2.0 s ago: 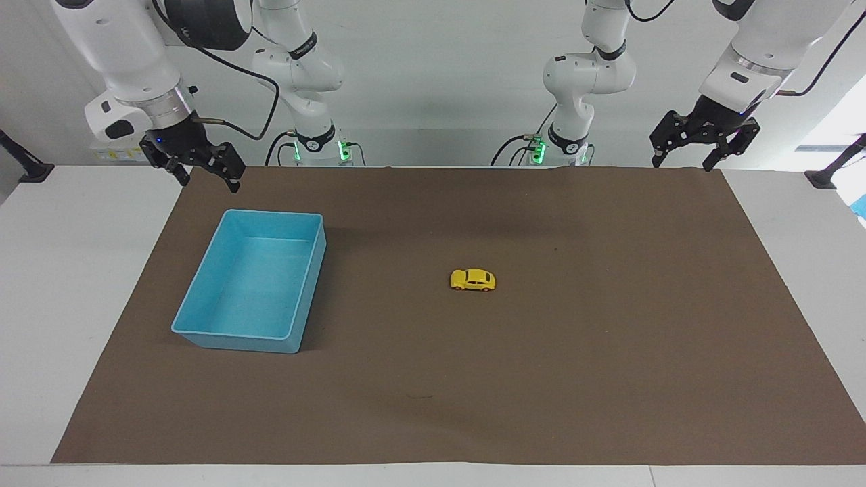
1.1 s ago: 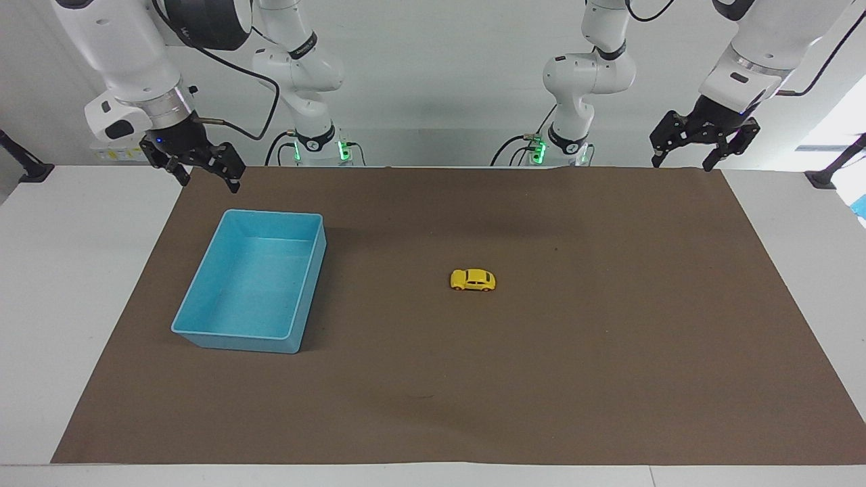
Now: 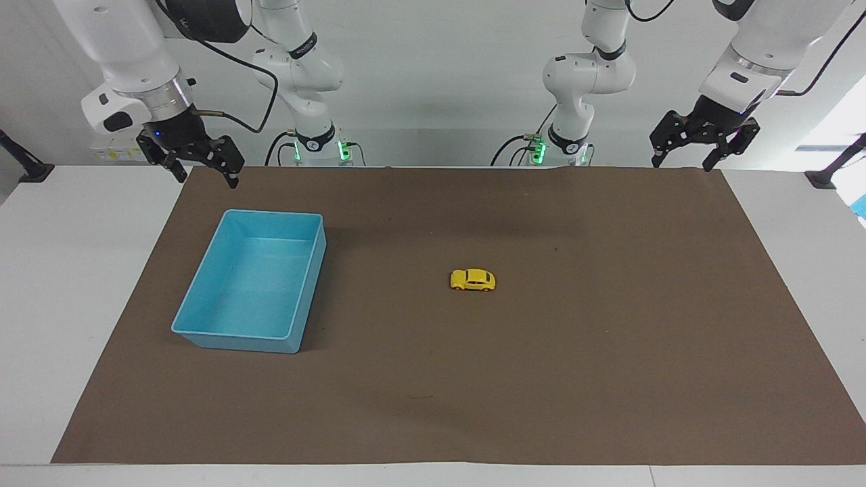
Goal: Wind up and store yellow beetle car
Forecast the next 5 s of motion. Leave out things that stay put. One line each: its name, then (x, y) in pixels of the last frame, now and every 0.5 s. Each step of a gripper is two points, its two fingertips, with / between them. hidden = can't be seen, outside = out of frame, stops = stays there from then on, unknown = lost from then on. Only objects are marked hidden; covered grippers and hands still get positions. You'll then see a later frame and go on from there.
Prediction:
robot's left gripper: (658, 164)/(706, 167) (658, 164)/(705, 166) (661, 167)/(705, 164) (670, 171)/(706, 158) (677, 177)/(696, 153) (683, 179)/(681, 147) (637, 199)/(631, 165) (579, 219)/(574, 188) (535, 246)/(531, 215) (483, 265)/(482, 235) (478, 285)/(473, 256)

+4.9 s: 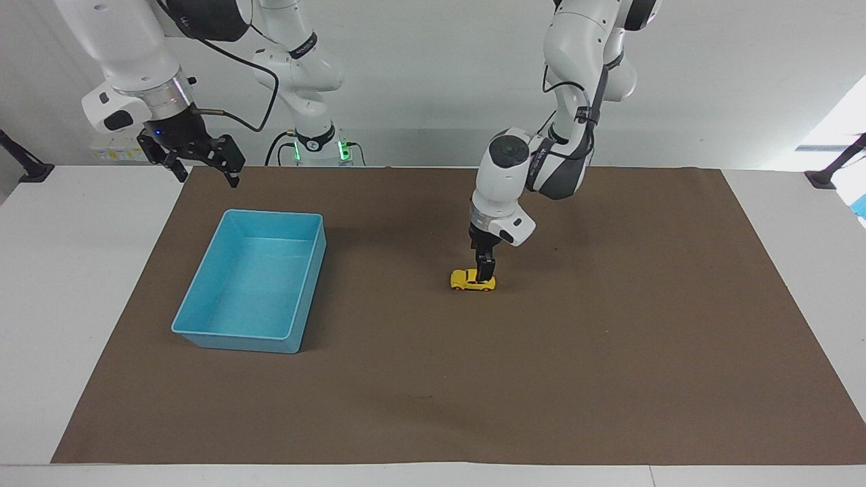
yellow toy beetle car: (472, 280) (472, 280) (474, 282) (477, 283) (497, 284) (517, 286) (517, 286) (474, 285) (370, 288) (342, 288) (342, 288)
robot's left gripper: (479, 281)/(475, 251) (475, 293)/(468, 263) (472, 288)/(470, 274) (474, 287)/(472, 275) (497, 289)/(495, 277) (522, 292)/(519, 279) (529, 299)/(523, 275) (532, 301)/(524, 269) (536, 313)/(528, 281) (551, 321)/(545, 290) (563, 324)/(563, 294)
robot's right gripper: (185, 178)/(233, 183) (185, 178)/(233, 183) (185, 178)/(233, 183) (185, 178)/(233, 183) (185, 178)/(233, 183) (185, 178)/(233, 183) (185, 178)/(233, 183) (185, 178)/(233, 183) (186, 179)/(234, 183) (205, 202)/(253, 204) (245, 239)/(289, 246)

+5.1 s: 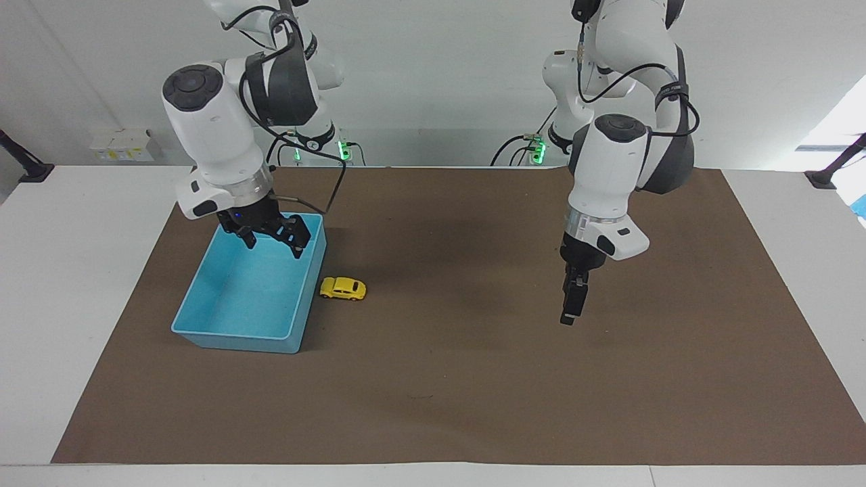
yellow toy beetle car: (342, 288) (342, 288) (342, 288) (342, 288) (342, 288) (343, 288) (352, 282) (349, 270) (316, 257) (280, 256) (267, 249)
robot's left gripper: (567, 322)/(568, 292) (592, 292)/(607, 265) (598, 269)/(629, 250) (611, 239)/(651, 227) (640, 216)/(685, 208) (684, 191)/(730, 185) (681, 173)/(728, 168) (672, 162)/(718, 159) (665, 156)/(711, 153) stops
robot's right gripper: (254, 246)/(297, 255) (282, 257)/(312, 279) (311, 265)/(325, 296) (333, 272)/(334, 307) (346, 279)/(342, 312) (348, 281)/(346, 306) (358, 278)/(358, 295) (359, 263)/(361, 280) (323, 248)/(333, 264) (284, 246)/(300, 258) (269, 235)/(290, 243)

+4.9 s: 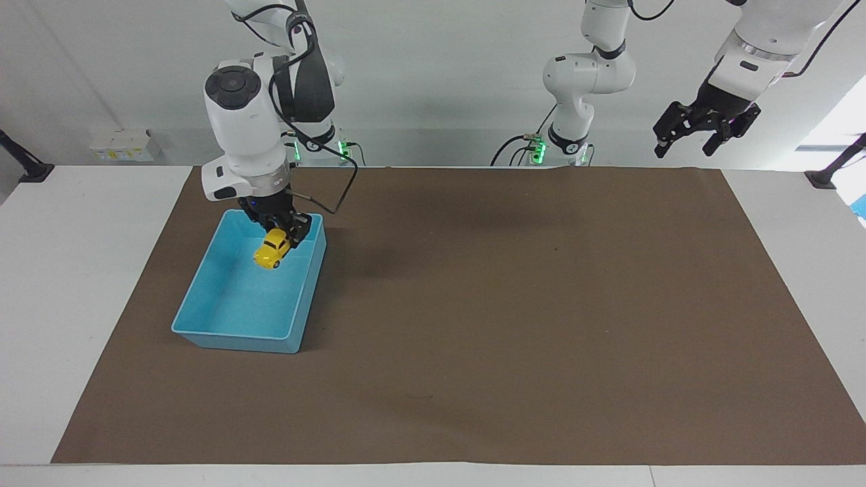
yellow toy beetle car: (272, 249) (249, 250) (253, 259) (258, 267) (266, 277) stops
robot's right gripper: (275, 236)/(295, 245) (247, 238)/(269, 241) (247, 251)/(269, 250) (251, 261)/(272, 259) (259, 273)/(280, 272) (239, 264)/(277, 264) (211, 264)/(253, 265) (181, 238)/(226, 242) (183, 190)/(227, 199) (194, 187)/(241, 192) (187, 176)/(235, 181)

